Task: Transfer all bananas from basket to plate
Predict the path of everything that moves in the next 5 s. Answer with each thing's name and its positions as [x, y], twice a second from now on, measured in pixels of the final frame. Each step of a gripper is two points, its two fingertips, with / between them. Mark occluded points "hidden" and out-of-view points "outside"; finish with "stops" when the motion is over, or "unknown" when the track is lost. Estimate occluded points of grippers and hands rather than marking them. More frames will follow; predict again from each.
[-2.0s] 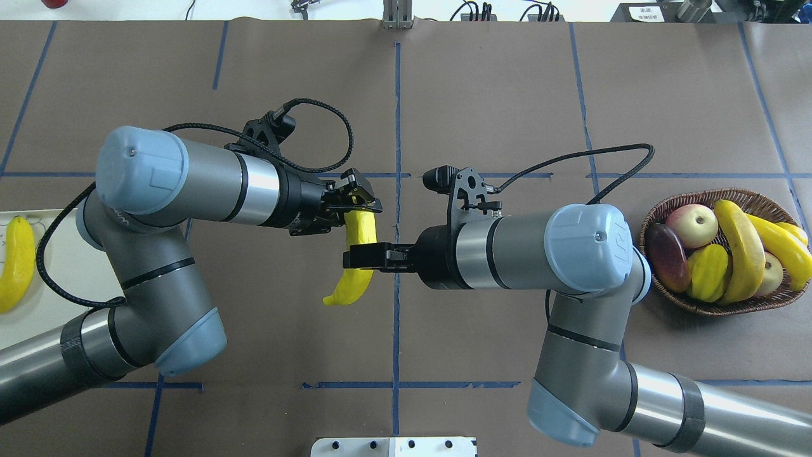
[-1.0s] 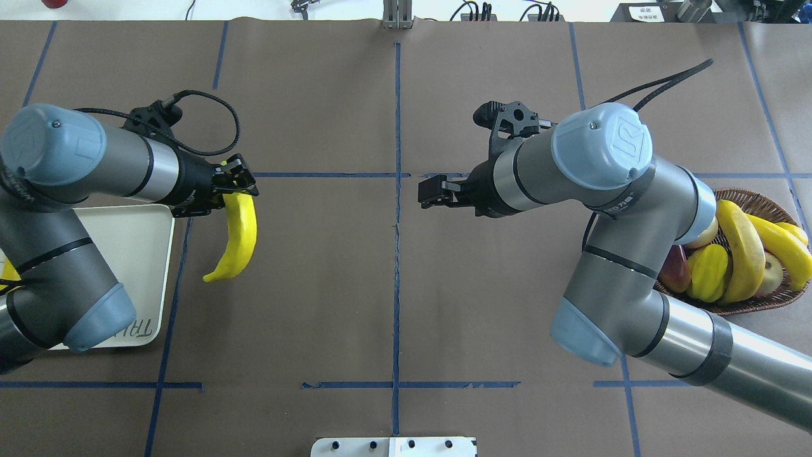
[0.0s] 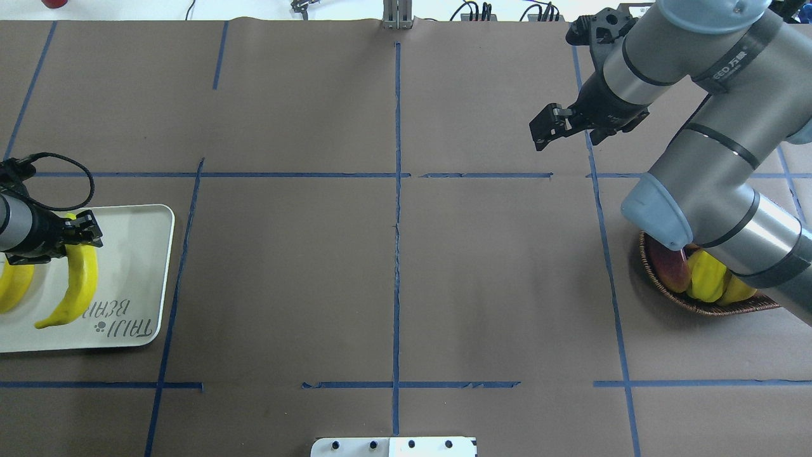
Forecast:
bright yellow banana: [76, 279] [47, 284] [40, 279] [38, 275] [39, 271] [39, 268] stops
robot's left gripper: [79, 251]/[99, 241] [49, 257]/[71, 249] [46, 253]/[66, 245] [37, 248]/[57, 240] [38, 243]/[58, 235] [26, 239]/[56, 228] [9, 235]/[49, 220] outside/[23, 210] outside/[28, 200] outside/[32, 195] outside/[32, 195]
robot's right gripper: [537, 147]/[588, 142] [554, 138]/[604, 130] [556, 136]/[606, 129] [558, 136]/[608, 128] [558, 135]/[608, 127] [559, 133]/[610, 126] [564, 130]/[615, 123] [609, 114]/[660, 101] [683, 128]/[729, 109] [716, 165]/[763, 151] [722, 196]/[772, 190]

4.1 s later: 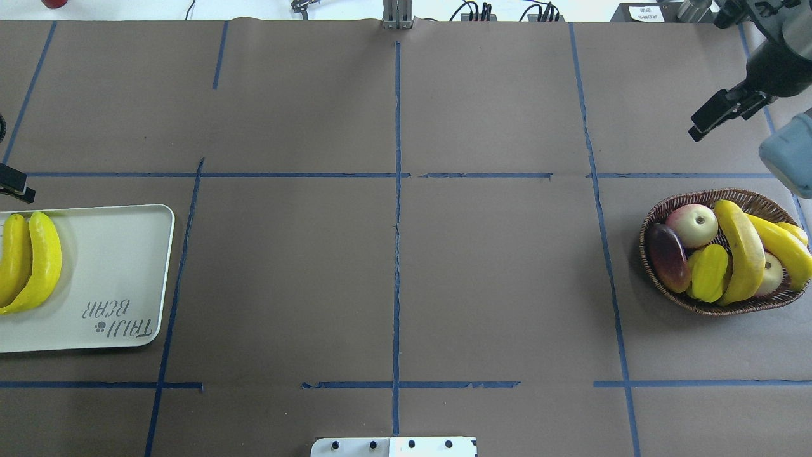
robot's right gripper: [691, 136]/[737, 116] [719, 171]/[767, 158] [722, 202]/[772, 196] [722, 227]/[773, 220] [720, 239]/[766, 232] [721, 245]/[763, 238] [724, 248]/[760, 242] [726, 249]/[756, 244] [729, 248]/[752, 244] [736, 246]/[760, 242] [716, 227]/[740, 223]

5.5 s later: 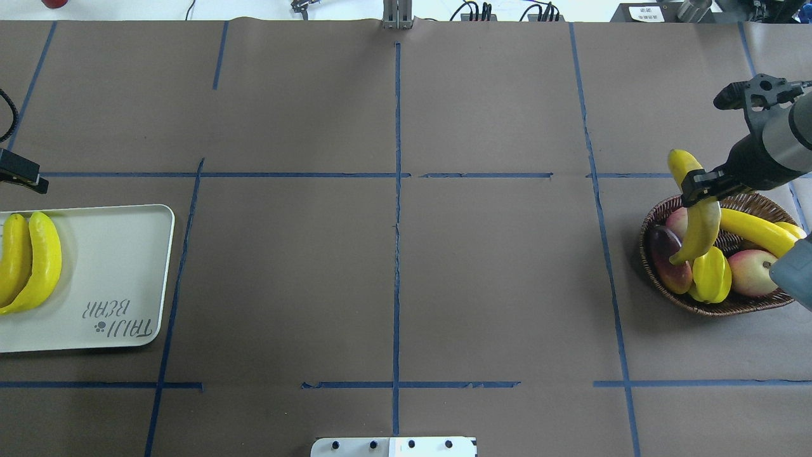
dull yellow banana: [698, 207] [668, 194] [631, 185] [578, 183] [531, 182] [493, 185] [456, 188] [425, 194] [403, 197] [385, 200] [378, 202]
robot's left gripper: outside/[45, 187] outside/[51, 181] [9, 174]/[60, 172] [31, 163]/[81, 162] [64, 153]/[109, 155] [89, 162]/[133, 160] [147, 179]/[187, 174] [200, 183]/[239, 178] [253, 188]/[286, 190] [285, 195]/[307, 210] [317, 204]/[337, 227]
robot's right gripper: [677, 197]/[700, 194] [656, 182]/[680, 182] [615, 176]/[637, 178] [567, 172]/[586, 177] [526, 164]/[545, 172] [492, 161]/[510, 171] [453, 171]/[470, 181] [422, 182]/[439, 192] [400, 182]/[417, 192] [382, 184]/[400, 195] [374, 188]/[393, 198]

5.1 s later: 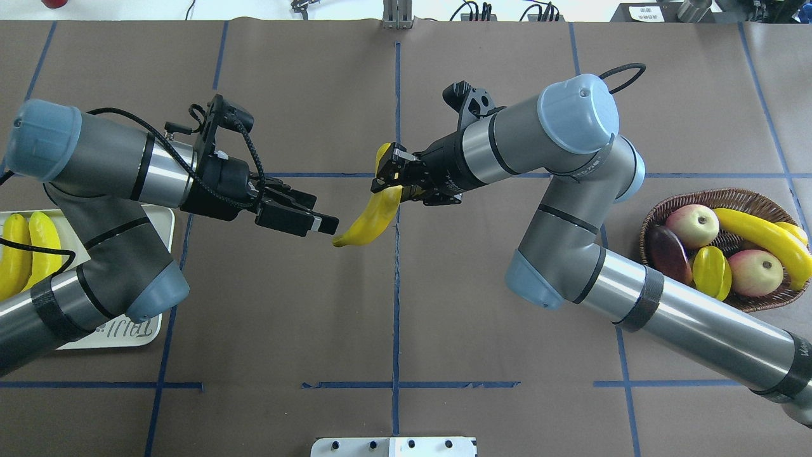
dull yellow banana: [377, 202] [367, 208] [364, 208] [362, 208] [362, 208] [362, 208] [358, 206] [353, 202] [321, 195] [274, 186] [209, 184]
robot's left gripper: [319, 205]/[339, 228] [333, 216]/[354, 240] [341, 227]/[363, 253] [346, 232]/[366, 254] [351, 235]/[366, 252] [353, 236]/[365, 250] [353, 236]/[363, 247] [348, 230]/[359, 240] [320, 227]/[333, 232] [277, 207]/[294, 209] [218, 206]/[239, 207]
robot's right gripper: [373, 189]/[391, 199] [361, 194]/[380, 205] [357, 194]/[376, 205] [354, 194]/[374, 205] [354, 194]/[374, 205] [354, 194]/[373, 205] [351, 194]/[374, 207] [349, 178]/[393, 203] [376, 156]/[420, 180] [405, 156]/[452, 176] [441, 158]/[491, 171]

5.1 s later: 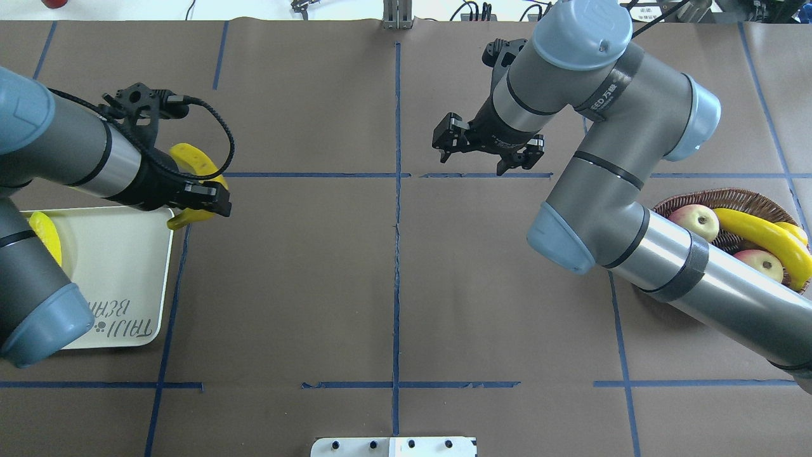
dull yellow banana: [199, 184] [124, 201] [81, 226] [75, 238] [75, 242] [75, 244] [74, 249] [82, 257] [88, 261] stops
robot's left gripper: [202, 208]/[224, 211] [103, 232]/[125, 238] [79, 248]/[99, 254] [71, 258]/[89, 263] [72, 261]/[89, 266] [72, 264]/[89, 270] [70, 270]/[86, 276] [74, 276]/[91, 283] [67, 276]/[93, 287] [55, 261]/[86, 271] [63, 222]/[104, 227]
robot's right gripper: [447, 159]/[498, 170] [500, 161]/[554, 161] [506, 166]/[560, 164] [502, 172]/[555, 170] [501, 172]/[554, 170] [500, 172]/[554, 170] [499, 175]/[553, 173] [499, 177]/[552, 175] [499, 178]/[552, 175] [507, 165]/[561, 163] [573, 149]/[626, 141]

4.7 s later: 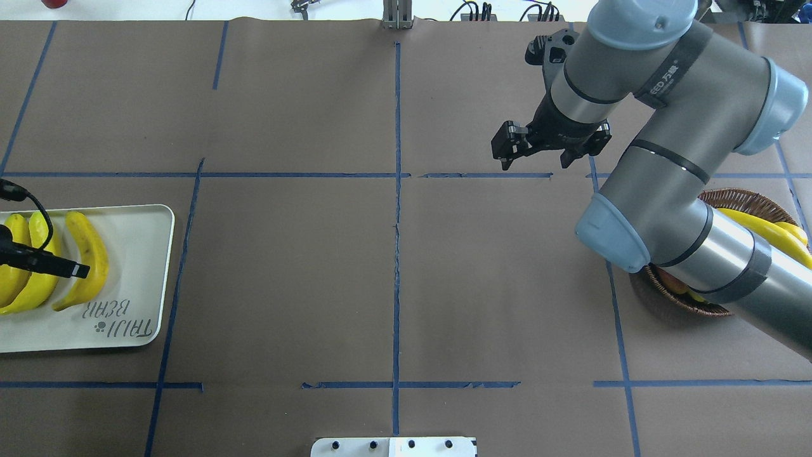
robot's left gripper: [53, 246]/[87, 254] [70, 214]/[113, 219] [77, 208]/[121, 213] stops
robot's right gripper: [520, 156]/[574, 153] [606, 150]/[658, 139] [708, 181]/[753, 157] [747, 213]/[781, 181] [737, 224]/[766, 195] [719, 227]/[744, 201] [725, 226]/[749, 201] [728, 229]/[753, 205] [729, 231]/[746, 214] stops

